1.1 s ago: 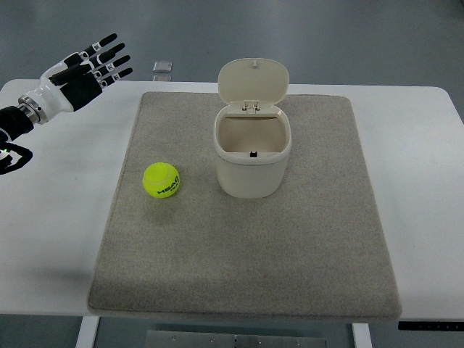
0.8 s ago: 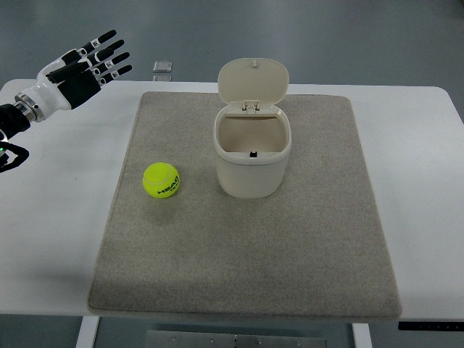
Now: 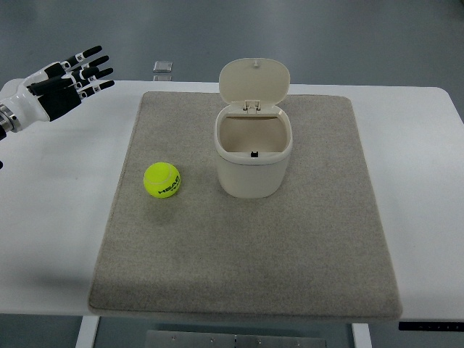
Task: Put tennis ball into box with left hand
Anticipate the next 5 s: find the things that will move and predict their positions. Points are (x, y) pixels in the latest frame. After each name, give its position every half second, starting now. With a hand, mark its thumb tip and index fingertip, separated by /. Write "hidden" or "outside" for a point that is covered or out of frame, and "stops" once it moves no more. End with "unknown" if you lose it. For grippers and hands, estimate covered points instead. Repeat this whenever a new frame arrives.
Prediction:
yellow tennis ball: (161, 181) (161, 181) (161, 181) (161, 181) (161, 181) (159, 181) (156, 165) (182, 141) (229, 119) (246, 119) (257, 131)
left robot hand: (98, 70)/(101, 48) (80, 80)/(82, 50) (96, 111)/(104, 59) (120, 166)/(155, 116) (137, 190)/(180, 149) (147, 199)/(185, 170) (144, 183)/(178, 160) (169, 157)/(206, 136) (211, 133)/(255, 116) (228, 132)/(272, 116) (218, 138)/(273, 115)

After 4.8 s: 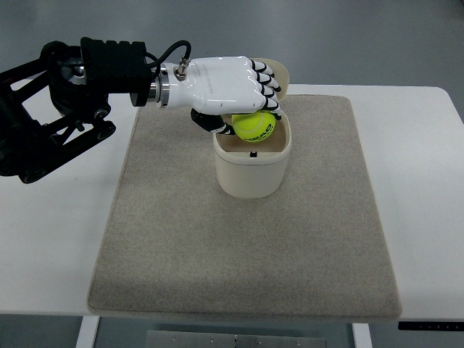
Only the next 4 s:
yellow tennis ball: (254, 121) (262, 145) (264, 149) stops
left robot hand: (235, 133)/(280, 118) (196, 145)/(263, 110) (172, 128)/(217, 82) (152, 103)/(162, 49) (140, 82)/(139, 40) (133, 64)/(136, 43) (131, 63)/(135, 43) stops

